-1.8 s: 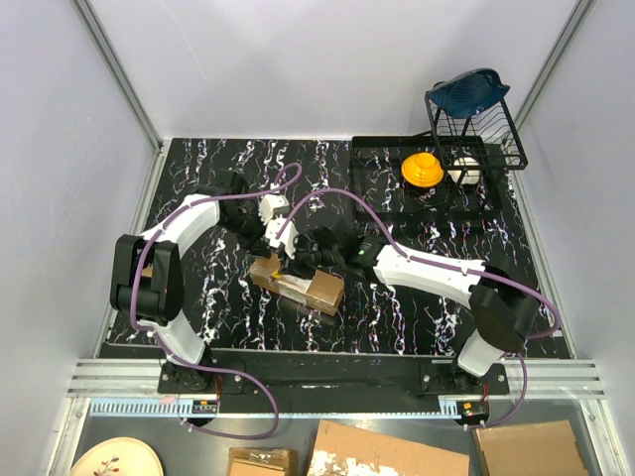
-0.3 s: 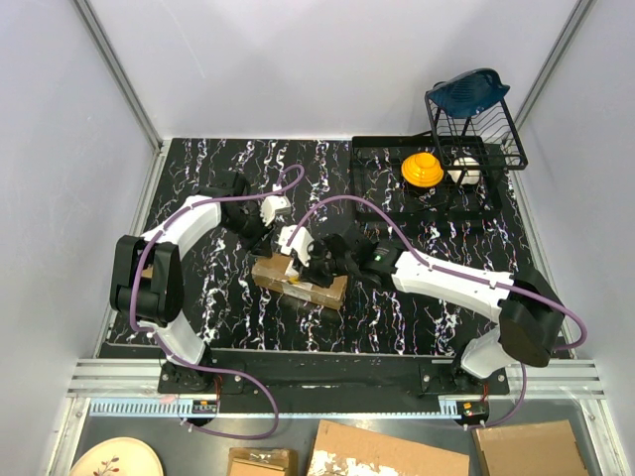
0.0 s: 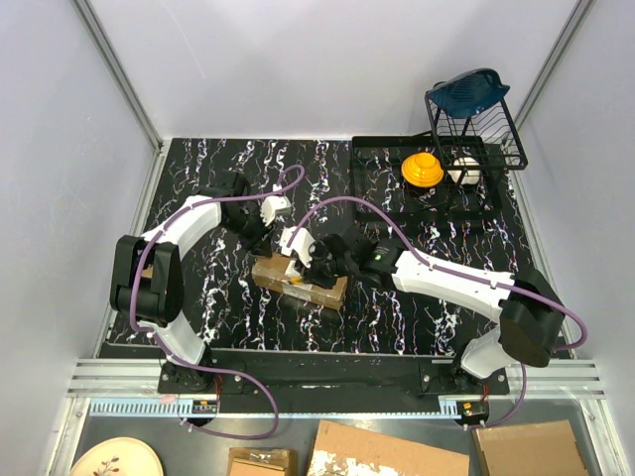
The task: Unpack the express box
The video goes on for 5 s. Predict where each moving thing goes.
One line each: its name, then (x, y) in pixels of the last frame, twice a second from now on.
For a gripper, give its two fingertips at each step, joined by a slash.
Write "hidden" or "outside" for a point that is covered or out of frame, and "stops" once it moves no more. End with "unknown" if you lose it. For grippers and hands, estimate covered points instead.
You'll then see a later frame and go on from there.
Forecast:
yellow utility knife: (311, 279) (318, 281) (299, 271) (301, 272) (303, 273) (303, 272) (303, 271) (308, 272) (308, 272) (304, 272) (300, 272)

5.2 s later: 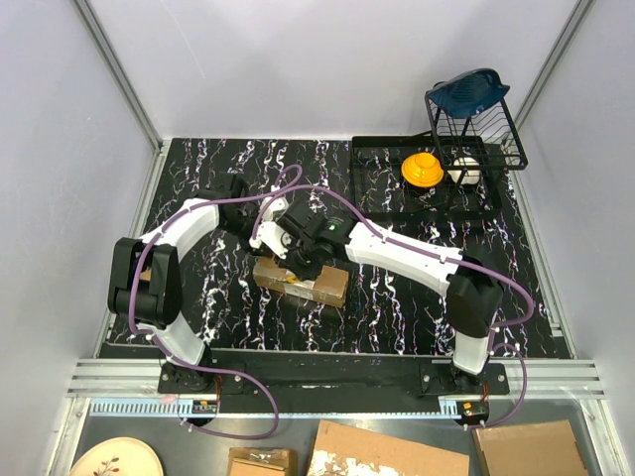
cardboard express box: (301, 280) (297, 280) (289, 274) stops
yellow utility knife: (299, 272) (294, 270) (287, 267) (286, 267) (287, 267) (300, 267) (309, 271) (314, 273) stops
left gripper: (266, 258)/(273, 255) (263, 255)/(271, 251) (241, 250)/(250, 246) (246, 254)/(254, 250) (255, 258)/(264, 254) stops
right gripper: (299, 279)/(294, 274) (292, 276)/(287, 271) (283, 273)/(280, 267) (281, 272)/(278, 266) (282, 272)/(279, 266) (294, 271)/(292, 265) (303, 276)/(300, 271) (308, 278)/(305, 273) stops

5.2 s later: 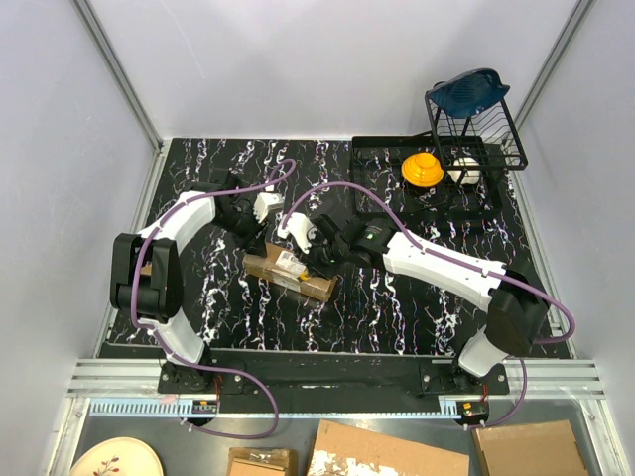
yellow utility knife: (316, 271) (316, 271) (316, 270) (316, 270) (316, 272) (313, 271) (313, 269) (313, 262) stops
right gripper: (311, 276)/(307, 271) (311, 276)/(307, 271) (312, 275)/(308, 270) (312, 275)/(308, 270) (312, 277)/(308, 272) (310, 277)/(306, 272) (309, 275)/(305, 270) (307, 267)/(303, 262) stops

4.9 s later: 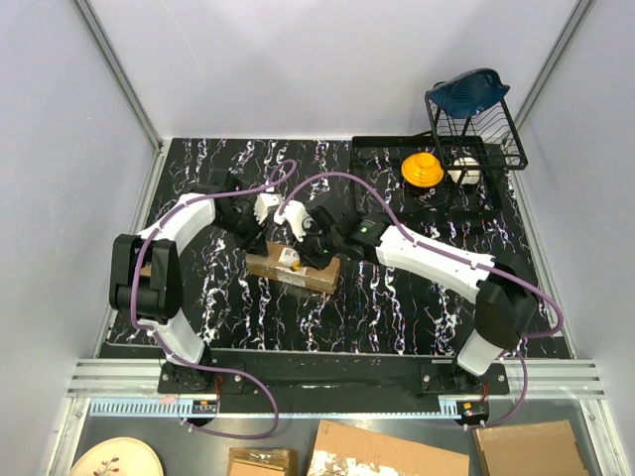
yellow utility knife: (310, 262) (310, 262) (307, 261) (303, 259) (295, 258) (290, 259) (291, 260) (295, 263) (309, 270) (314, 273) (318, 275)
right gripper: (304, 267)/(301, 262) (304, 267)/(301, 262) (303, 267)/(299, 262) (301, 265)/(296, 260) (294, 263)/(288, 259) (290, 264)/(283, 260) (288, 265)/(281, 260) (287, 266)/(281, 261) (299, 271)/(298, 265) (306, 274)/(306, 268) (311, 277)/(312, 271)

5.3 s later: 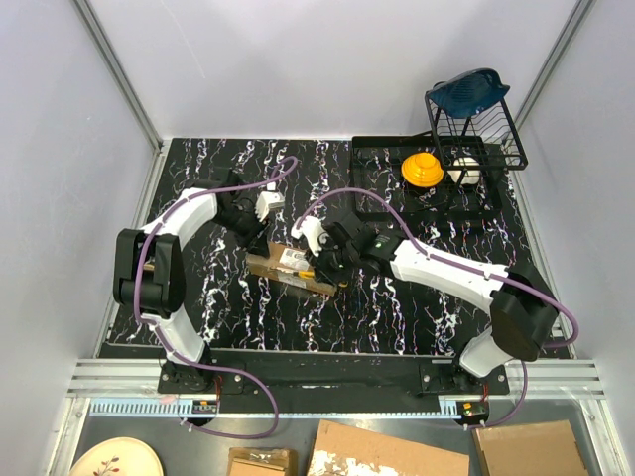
yellow utility knife: (319, 277) (316, 275) (311, 271) (315, 263) (330, 215) (330, 194) (324, 187) (318, 179) (312, 182) (309, 191) (306, 224)
left gripper: (260, 256)/(270, 257) (229, 257)/(261, 255) (248, 272)/(283, 278) (283, 268)/(296, 270) (308, 231)/(311, 227) (311, 216)/(313, 210) (309, 212)/(311, 206) (308, 207)/(310, 201) (307, 208)/(308, 202) (302, 211)/(303, 196) (271, 233)/(282, 222)
right gripper: (315, 279)/(316, 273) (311, 277)/(313, 271) (307, 273)/(309, 267) (309, 267)/(312, 260) (345, 217)/(362, 198) (347, 188)/(363, 168) (334, 170)/(344, 155) (321, 151)/(326, 142) (306, 158)/(310, 150) (300, 169)/(302, 163) (295, 206)/(296, 200)

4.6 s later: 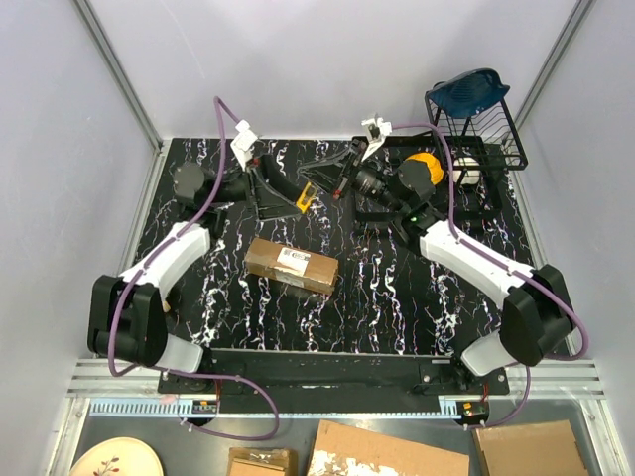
yellow utility knife: (309, 194) (304, 236) (290, 256) (280, 254) (277, 253) (276, 254) (278, 258) stops
left gripper: (301, 213)/(302, 194) (259, 241)/(274, 234) (242, 257)/(262, 253) stops
right gripper: (299, 173)/(301, 167) (293, 220)/(294, 214) (276, 249)/(277, 242) (266, 249)/(267, 242) (263, 248)/(264, 242) (261, 249)/(262, 243) (263, 254)/(264, 248) (265, 252)/(266, 246) stops

